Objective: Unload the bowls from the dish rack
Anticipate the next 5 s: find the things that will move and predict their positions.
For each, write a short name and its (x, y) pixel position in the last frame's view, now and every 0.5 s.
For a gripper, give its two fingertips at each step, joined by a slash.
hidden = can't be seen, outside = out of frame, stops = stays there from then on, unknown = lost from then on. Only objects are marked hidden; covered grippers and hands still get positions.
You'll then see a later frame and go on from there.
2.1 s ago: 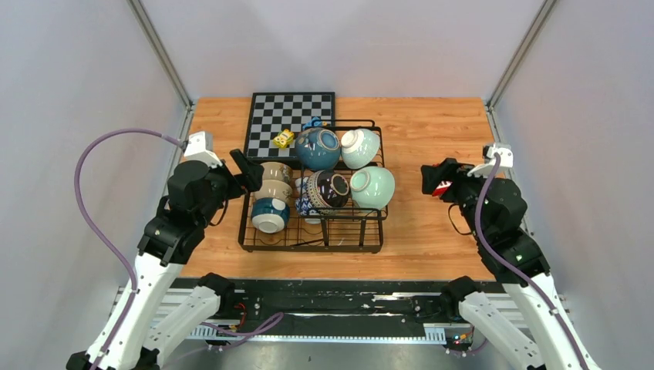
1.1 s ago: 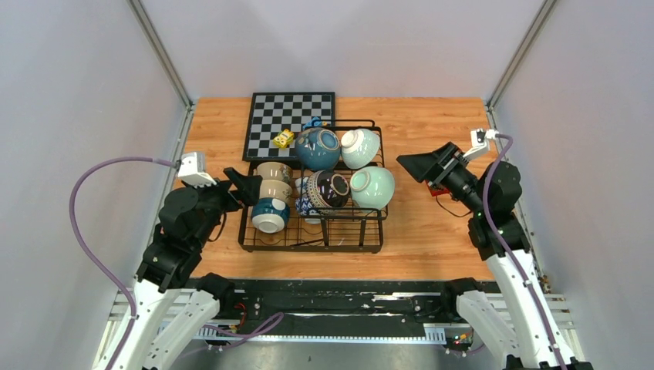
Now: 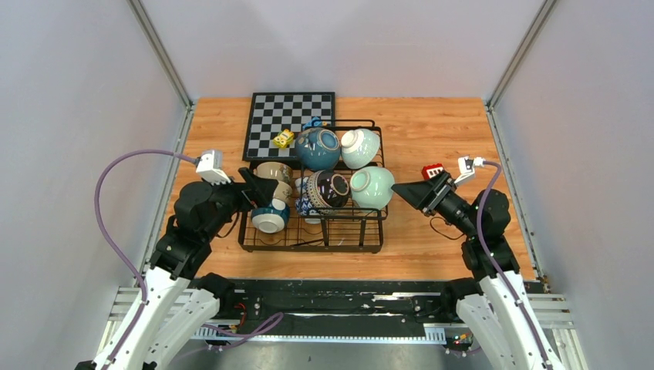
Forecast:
green bowl with brown rim: (372, 187) (372, 187) (372, 187) (372, 187) (372, 187) (371, 185) (371, 183) (372, 181) (372, 179) (373, 177) (365, 174)
robot's right gripper: (393, 185)/(399, 189) (389, 184)/(392, 187) (387, 185)/(388, 188) (384, 185)/(384, 188) (383, 183)/(382, 186) (379, 183)/(379, 184) (378, 182)/(378, 183) (378, 181)/(378, 181) (380, 178)/(379, 178) (380, 175)/(380, 175) (378, 169)/(377, 169)

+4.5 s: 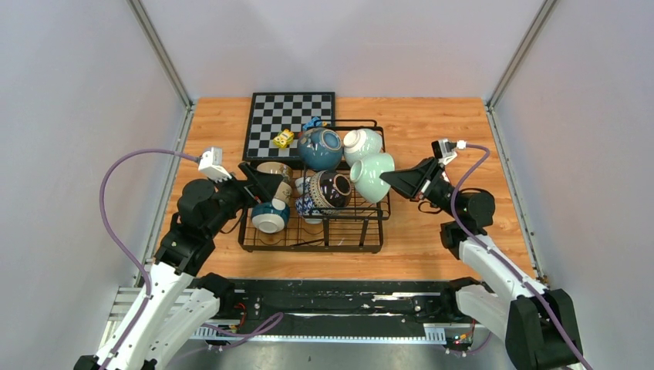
green bowl with brown rim: (373, 177) (364, 174) (356, 171) (352, 171) (355, 175) (340, 168) (337, 189) (330, 205) (323, 215) (318, 219) (313, 220)
robot's left gripper: (259, 181)/(281, 175) (255, 182)/(278, 175) (230, 170)/(256, 160) (218, 147)/(248, 143) (229, 155)/(257, 153) (237, 135)/(267, 139) (249, 150)/(275, 161) (267, 164)/(291, 177) (291, 189)/(312, 205) (296, 195)/(305, 201) (295, 201)/(301, 205)
robot's right gripper: (380, 174)/(380, 174) (378, 169)/(377, 169) (373, 158)/(373, 158) (350, 187)/(350, 185) (352, 191)/(353, 189) (330, 195)/(331, 193) (331, 223)/(331, 222) (323, 238)/(323, 237) (320, 245)/(319, 243) (318, 246)/(318, 244) (313, 247)/(313, 245)

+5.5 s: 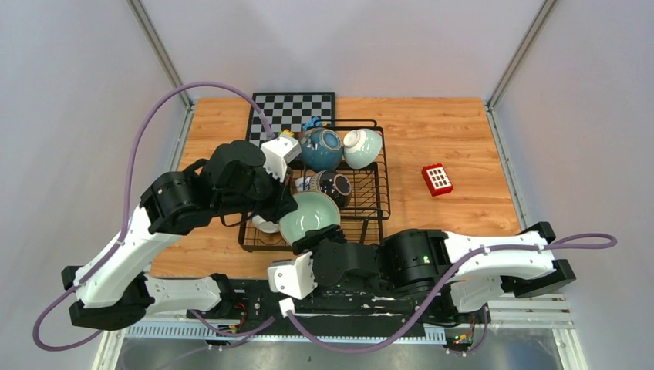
green bowl with brown rim: (310, 219) (301, 205) (290, 179) (302, 174) (310, 171) (312, 171) (315, 170) (341, 150) (404, 115) (451, 105) (448, 114)
robot's left gripper: (297, 205)/(297, 205) (287, 189)/(287, 189) (270, 169)/(270, 169) (279, 168)/(280, 168) (289, 168)/(289, 168) (291, 168)/(292, 168) (293, 168)/(294, 168) (280, 165)/(314, 160) (236, 173)/(266, 170) (222, 189)/(255, 186) (223, 196)/(256, 193)
robot's right gripper: (310, 256)/(307, 233) (311, 191)/(336, 152) (346, 162)/(377, 153) (347, 155)/(376, 149) (328, 159)/(347, 154) (329, 161)/(342, 157) (332, 162)/(335, 160) (344, 163)/(344, 163) (433, 107)/(433, 107) (492, 116)/(492, 116) (478, 119)/(478, 119)

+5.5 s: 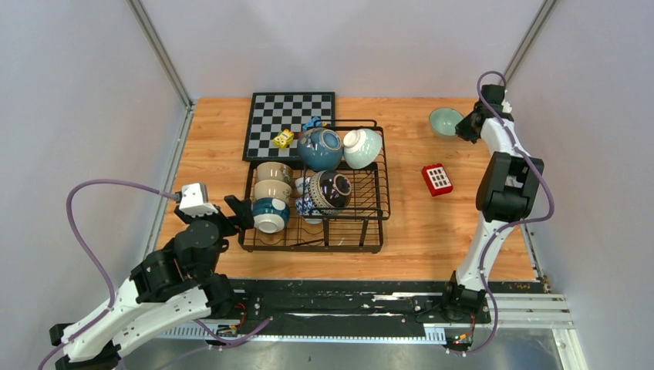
robot's left gripper: (217, 204)/(249, 198) (221, 202)/(254, 195) (224, 201)/(256, 195) (225, 201)/(257, 195) (224, 202)/(256, 196) (231, 179)/(265, 177) (260, 166)/(294, 170) (275, 172)/(304, 177) (279, 177)/(308, 183) (284, 179)/(313, 185) (287, 180)/(315, 185)
robot's right gripper: (459, 134)/(459, 134) (454, 136)/(454, 136) (453, 139)/(453, 140) (452, 139)/(454, 141) (453, 130)/(462, 139) (431, 79)/(444, 87) (400, 138)/(408, 141) (387, 144)/(390, 149) (380, 141)/(384, 148) (376, 141)/(378, 147) (372, 140)/(372, 145)

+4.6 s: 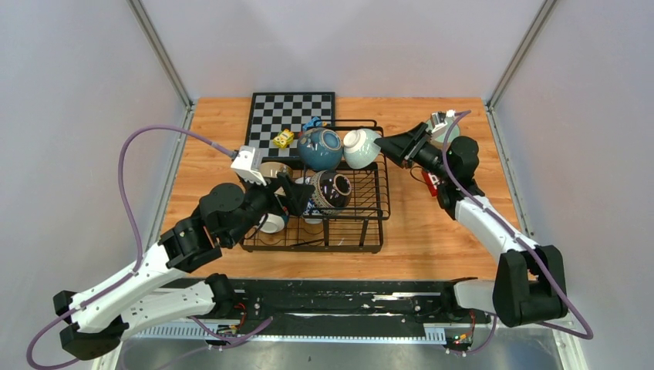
pale mint bowl: (363, 147) (361, 147) (360, 147) (360, 146) (359, 146) (359, 146) (360, 143) (349, 147) (337, 152) (341, 182) (345, 205)
robot's left gripper: (285, 180)/(313, 185) (287, 179)/(316, 185) (290, 180)/(318, 186) (290, 181)/(318, 186) (291, 182)/(319, 187) (291, 182)/(319, 187) (289, 182)/(317, 186) (271, 169)/(301, 172) (239, 134)/(270, 139) (260, 146)/(287, 166) (284, 170)/(310, 195)
robot's right gripper: (375, 140)/(376, 146) (371, 140)/(371, 145) (369, 139)/(368, 143) (366, 140)/(366, 142) (364, 141)/(364, 141) (364, 138)/(363, 138) (365, 136)/(365, 136) (355, 120)/(355, 120) (327, 145)/(327, 144) (339, 223)/(339, 222) (344, 232)/(344, 231)

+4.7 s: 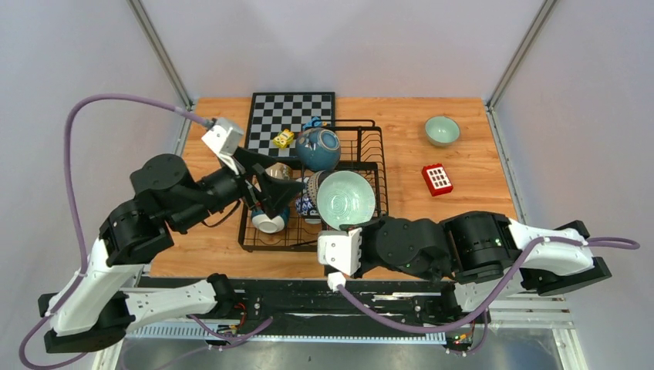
pale mint bowl: (345, 199) (343, 209) (336, 217) (329, 221) (323, 222) (320, 221) (318, 221) (320, 214) (313, 196) (306, 181) (302, 177)
robot's left gripper: (279, 160)/(305, 183) (285, 174)/(310, 199) (302, 180)/(322, 199) (306, 189)/(319, 203) (311, 199)/(316, 204) (311, 201)/(312, 202) (309, 201)/(309, 201) (309, 197)/(309, 197) (303, 180)/(304, 180) (284, 168)/(285, 168) (281, 171)/(282, 171)
robot's right gripper: (340, 228)/(340, 227) (340, 237)/(340, 236) (336, 245)/(336, 244) (330, 247)/(330, 246) (325, 247)/(324, 246) (319, 247)/(319, 246) (318, 247)/(318, 246) (317, 249)/(315, 240) (311, 259)/(310, 225) (358, 148)/(382, 136) (326, 163)/(349, 154)

